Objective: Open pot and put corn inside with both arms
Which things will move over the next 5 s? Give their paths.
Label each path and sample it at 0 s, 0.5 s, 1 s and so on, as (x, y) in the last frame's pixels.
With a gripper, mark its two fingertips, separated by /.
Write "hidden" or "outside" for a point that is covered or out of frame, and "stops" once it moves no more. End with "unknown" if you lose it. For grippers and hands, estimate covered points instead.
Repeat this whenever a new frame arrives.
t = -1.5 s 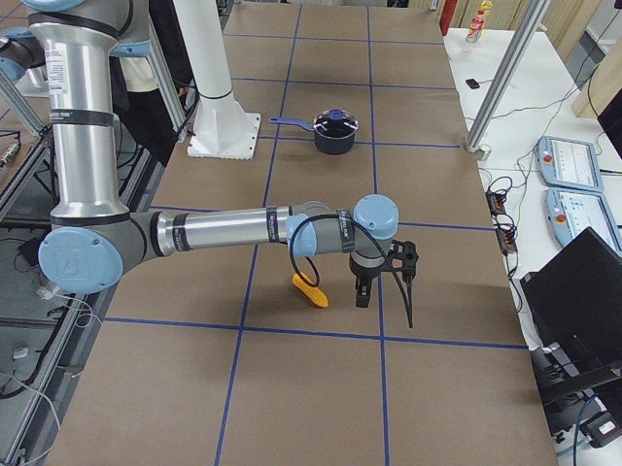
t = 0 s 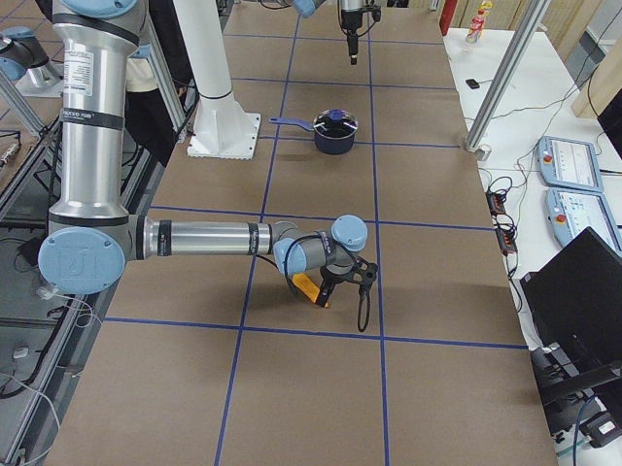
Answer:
yellow corn cob: (310, 289) (310, 289) (310, 289) (311, 288) (313, 285) (316, 281) (335, 262) (354, 244) (368, 231) (370, 229) (372, 227)
left gripper: (354, 65)/(354, 61) (354, 72)/(354, 68) (354, 79)/(354, 75) (355, 85)/(355, 80) (355, 85)/(355, 80) (355, 86)/(355, 81) (349, 97)/(349, 92) (343, 108)/(343, 102) (339, 115)/(339, 110) stops
right gripper: (320, 306)/(322, 295) (316, 307)/(318, 295) (311, 307)/(315, 294) (309, 306)/(313, 293) (312, 299)/(315, 288) (316, 291)/(318, 283) (335, 273)/(337, 264) (354, 254)/(356, 245) (368, 240)/(370, 232) (371, 238)/(372, 230) (373, 236)/(374, 228)

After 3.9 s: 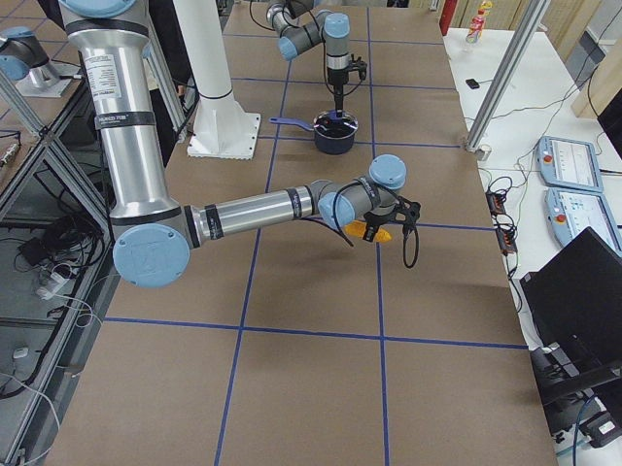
yellow corn cob: (367, 231) (369, 229) (372, 228) (374, 224) (374, 213) (362, 175) (350, 138) (338, 122) (325, 118) (322, 116) (329, 117)
glass lid with blue knob: (335, 121) (335, 121) (335, 120) (336, 118) (338, 109) (348, 91) (357, 73) (358, 65) (353, 61) stops
left gripper: (339, 116)/(339, 110) (338, 115)/(338, 110) (338, 115)/(338, 110) (337, 113)/(337, 109) (339, 104)/(339, 100) (349, 86)/(349, 82) (358, 67)/(358, 63) (358, 59)/(358, 56) (353, 56)/(353, 53) stops
right gripper: (367, 241)/(369, 232) (370, 239)/(371, 230) (372, 237)/(374, 228) (375, 234)/(376, 226) (374, 223)/(376, 215) (362, 184)/(361, 176) (349, 144)/(346, 137) (337, 128)/(333, 121) (325, 123)/(320, 117) (322, 121)/(316, 115) (329, 122)/(323, 116)

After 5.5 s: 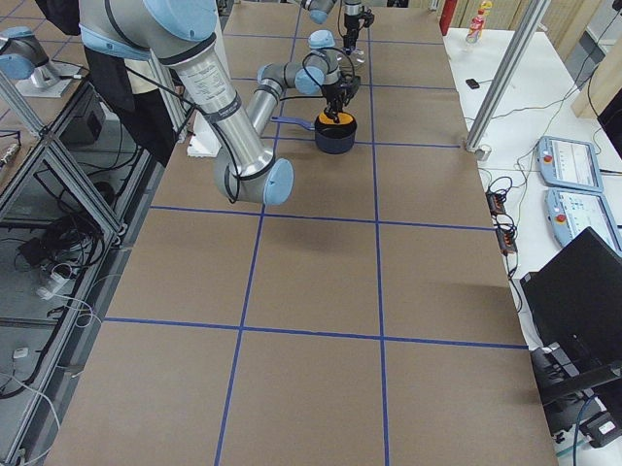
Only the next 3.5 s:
yellow corn cob: (335, 118) (335, 124) (334, 130) stops
left gripper: (349, 54)/(349, 50) (349, 54)/(349, 50) (349, 54)/(349, 50) (351, 46)/(351, 42) (356, 31)/(356, 27) (360, 17)/(360, 13) (363, 10)/(363, 6) outside
right gripper: (336, 122)/(330, 116) (337, 122)/(331, 116) (337, 122)/(331, 116) (350, 142)/(345, 135) (374, 179)/(372, 173) (392, 226)/(392, 219) (395, 286)/(394, 277) (383, 316)/(383, 307)

